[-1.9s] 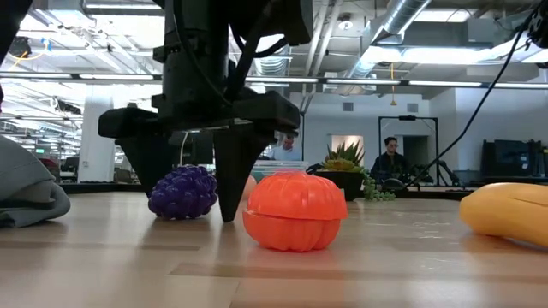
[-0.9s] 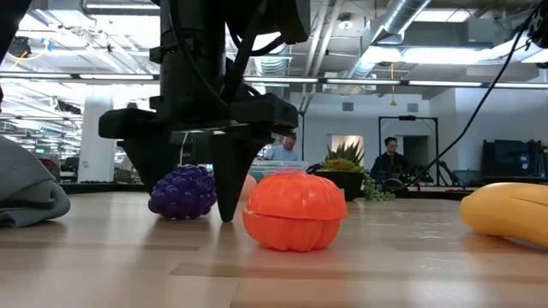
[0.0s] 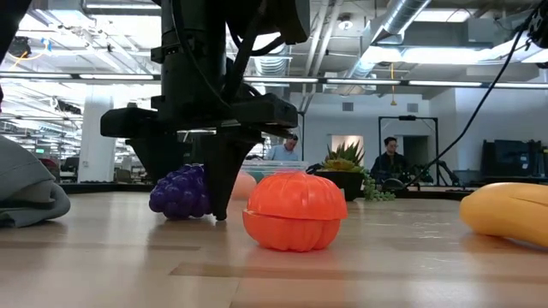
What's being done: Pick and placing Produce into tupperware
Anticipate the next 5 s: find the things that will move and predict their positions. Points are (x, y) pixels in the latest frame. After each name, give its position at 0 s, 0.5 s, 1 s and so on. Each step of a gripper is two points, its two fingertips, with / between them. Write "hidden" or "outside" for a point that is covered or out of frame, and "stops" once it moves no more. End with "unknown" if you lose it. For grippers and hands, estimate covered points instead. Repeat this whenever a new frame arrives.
purple toy grapes: (183, 192) (226, 145) (270, 98) (282, 77) (278, 82) (272, 92) (268, 97) (264, 105) (271, 107) (286, 78) (315, 40)
robot's left gripper: (175, 211)/(213, 216) (211, 168)/(246, 169) (259, 118)/(291, 114) (277, 88)/(306, 82) (268, 96)/(292, 95) (265, 103)/(286, 105) (262, 106)/(281, 110) (259, 109)/(276, 114) (261, 117)/(278, 123) (284, 84)/(303, 84) (314, 49)/(334, 42)

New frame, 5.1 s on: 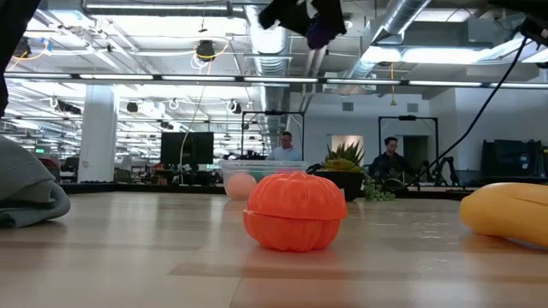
purple toy grapes: (321, 33) (336, 16) (349, 4) hidden hidden hidden hidden (226, 78) (232, 93) (248, 121) (260, 142)
robot's left gripper: (321, 43)/(340, 34) (339, 23)/(357, 10) (358, 2)/outside outside outside outside outside (240, 64)/(249, 52) (230, 97)/(240, 85) (252, 129)/(263, 118) (271, 147)/(283, 137)
robot's right gripper: outside outside outside outside outside/(473, 10) outside/(459, 18) outside/(442, 31) outside/(419, 46) outside/(406, 54) outside/(405, 55) (396, 19)/(404, 75)

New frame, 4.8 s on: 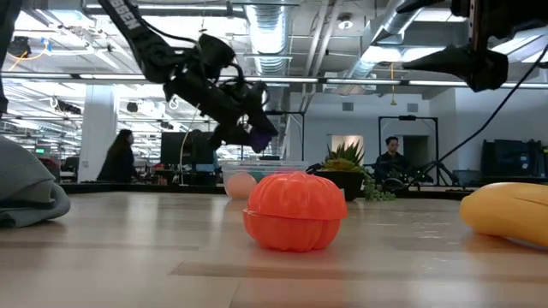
purple toy grapes: (260, 139) (259, 147) (258, 151) hidden hidden hidden hidden hidden hidden hidden hidden
robot's left gripper: (264, 144)/(276, 133) (271, 148)/(283, 139) (257, 158)/(270, 151) (258, 158)/(272, 150) (268, 135)/(281, 130) (270, 120)/(279, 110) (269, 91)/(269, 70) (260, 48)/(259, 20) (291, 72)/(292, 26) (325, 114)/(325, 94) (303, 155)/(299, 149)
robot's right gripper: (398, 9)/(404, 64) (392, 24)/(401, 81) (391, 17)/(399, 76) (391, 14)/(398, 74) (392, 13)/(398, 74) (394, 13)/(399, 74) (402, 7)/(402, 71) outside/(439, 73) outside/(476, 81) outside outside

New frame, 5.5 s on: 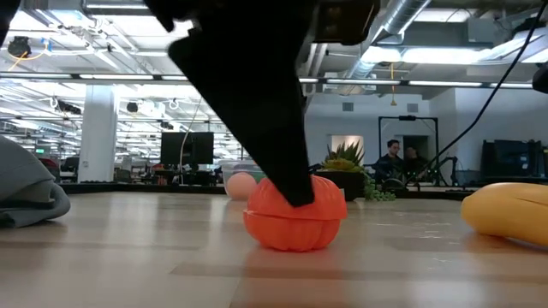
orange toy pumpkin: (295, 211) (296, 211) (298, 210) (300, 210) (298, 209) (313, 176) (308, 124) (297, 70) (286, 16) hidden hidden
robot's left gripper: (299, 194)/(299, 197) (298, 207)/(303, 210) (297, 208)/(308, 209) (296, 235)/(308, 242) (297, 236)/(309, 244) (306, 210)/(318, 214) (331, 144)/(346, 140) (295, 109)/(303, 111) (288, 44)/(301, 41) outside outside
robot's right gripper: outside outside outside outside outside outside outside outside outside outside outside/(530, 84)

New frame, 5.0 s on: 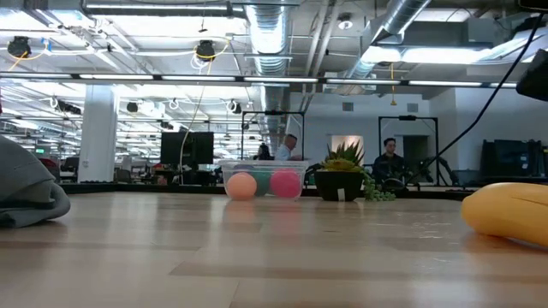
orange toy pumpkin: hidden hidden hidden (229, 56) (254, 113) (270, 138) (269, 152) (272, 164) (274, 167) stops
robot's left gripper: outside outside outside (236, 65)/(242, 52) (259, 121)/(265, 109) (274, 144)/(282, 135) (271, 160)/(280, 153) (271, 161)/(281, 153) (276, 136)/(283, 125) (235, 107)/(234, 92) (192, 104)/(190, 88)
robot's right gripper: outside/(530, 84) outside/(482, 78) (436, 6)/(429, 81) (397, 29)/(402, 90) (388, 37)/(396, 94) (379, 45)/(390, 98) (378, 47)/(390, 99) (378, 47)/(390, 99) (395, 41)/(405, 101) outside/(493, 69) outside/(535, 64)

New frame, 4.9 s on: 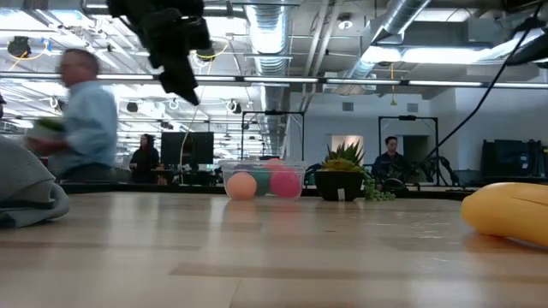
robot's left gripper: (200, 104)/(197, 88) (173, 99)/(171, 82) (173, 92)/(171, 74) (172, 92)/(170, 73) (170, 92)/(167, 72) stops
robot's right gripper: outside/(513, 57) (523, 46)/outside (506, 99)/outside (471, 146)/outside (456, 165)/(531, 189) (464, 170)/(542, 192) (483, 201)/outside (498, 231)/outside (531, 242)/outside stops

